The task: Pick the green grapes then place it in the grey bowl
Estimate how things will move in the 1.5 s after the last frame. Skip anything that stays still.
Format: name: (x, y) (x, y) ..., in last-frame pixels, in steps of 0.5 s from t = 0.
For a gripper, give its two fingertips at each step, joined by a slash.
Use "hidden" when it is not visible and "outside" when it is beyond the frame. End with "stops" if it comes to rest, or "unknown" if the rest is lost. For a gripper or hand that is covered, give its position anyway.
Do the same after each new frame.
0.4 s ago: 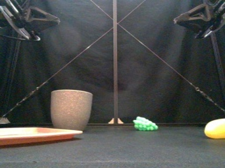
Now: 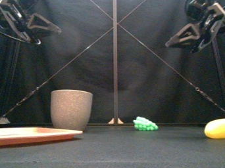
right gripper: (166, 46)/(167, 47) (148, 80)/(151, 88) (144, 100)/(148, 104) (141, 120)/(145, 120)

